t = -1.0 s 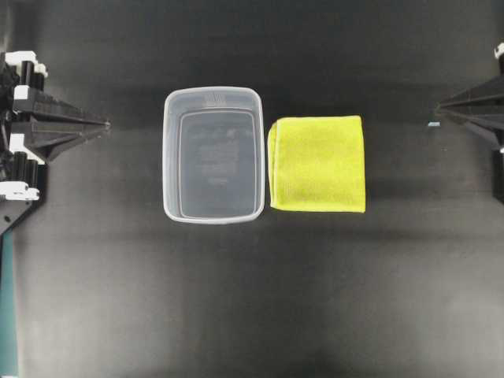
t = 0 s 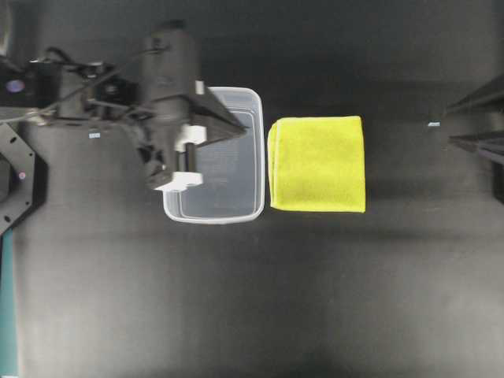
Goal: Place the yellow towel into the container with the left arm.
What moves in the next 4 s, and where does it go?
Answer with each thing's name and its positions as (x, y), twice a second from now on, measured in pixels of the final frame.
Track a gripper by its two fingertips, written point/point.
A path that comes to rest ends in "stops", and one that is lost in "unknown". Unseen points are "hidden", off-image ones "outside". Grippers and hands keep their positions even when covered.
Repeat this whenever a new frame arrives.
yellow towel: (317, 164) (317, 164) (317, 165) (317, 167) (319, 164) (308, 137) (215, 141) (213, 148) (215, 158)
left gripper: (247, 128)/(246, 132) (302, 115)/(295, 146) (322, 122)/(315, 155) (317, 141)/(314, 160) (313, 150)/(312, 157) (293, 118)/(291, 125) (202, 121)/(201, 128) (202, 128)/(201, 139) (207, 124)/(204, 161)
right gripper: (445, 111)/(449, 140) (463, 97)/(469, 141) (476, 90)/(483, 141) (486, 88)/(492, 141) (494, 86)/(500, 140) stops

